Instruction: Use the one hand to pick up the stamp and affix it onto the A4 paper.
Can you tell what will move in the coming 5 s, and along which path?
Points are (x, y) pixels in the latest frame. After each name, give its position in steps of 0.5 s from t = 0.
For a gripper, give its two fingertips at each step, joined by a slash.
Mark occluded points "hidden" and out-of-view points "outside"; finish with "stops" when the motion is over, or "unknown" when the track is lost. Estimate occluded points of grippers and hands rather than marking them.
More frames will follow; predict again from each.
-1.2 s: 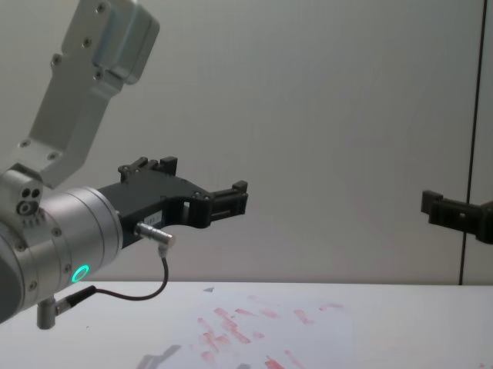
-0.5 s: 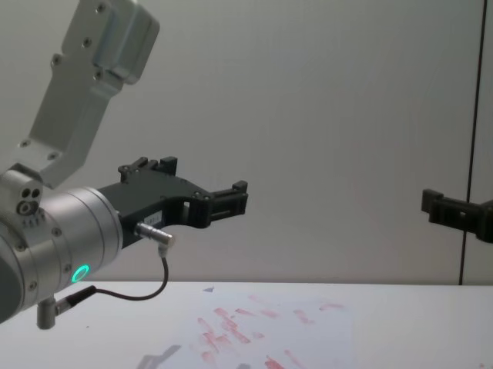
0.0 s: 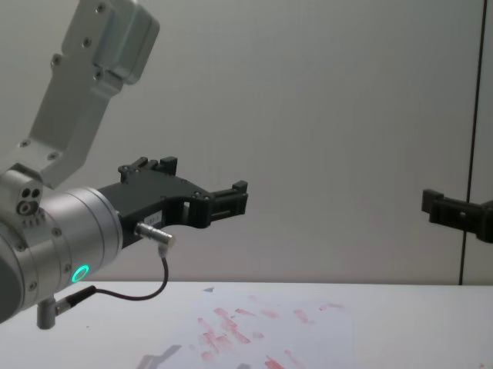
wooden stamp: hidden hidden hidden hidden hidden hidden hidden hidden hidden (456, 294) (378, 267)
right gripper: (428, 199)/(491, 182) (451, 190)/(491, 175) (481, 234)/(491, 219) outside outside outside (487, 367)/(491, 350) outside outside (441, 296)/(456, 289) (360, 267)/(378, 260)

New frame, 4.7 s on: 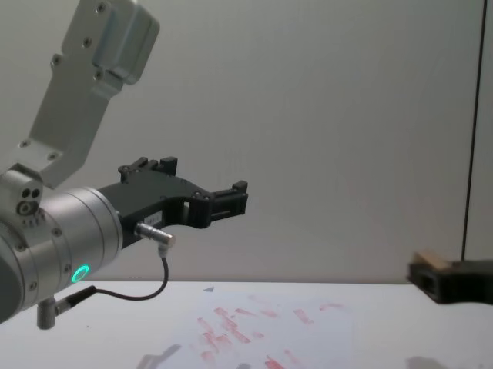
wooden stamp: (432, 271) (342, 264) (270, 313) (254, 361) (249, 361) (262, 294) (276, 227) (387, 246) (465, 285) (488, 313) hidden
white paper with red marks: (265, 334) (265, 334) (265, 334) (261, 336) (253, 337) (252, 332) (250, 328) stops
right gripper: (412, 272)/(431, 266) (325, 263)/(343, 256) (255, 315)/(272, 307) (240, 367)/(259, 358) (235, 367)/(254, 357) (248, 297)/(266, 289) (260, 226)/(277, 220) (370, 243)/(388, 237) (448, 284)/(465, 278) (482, 318)/(488, 312) outside

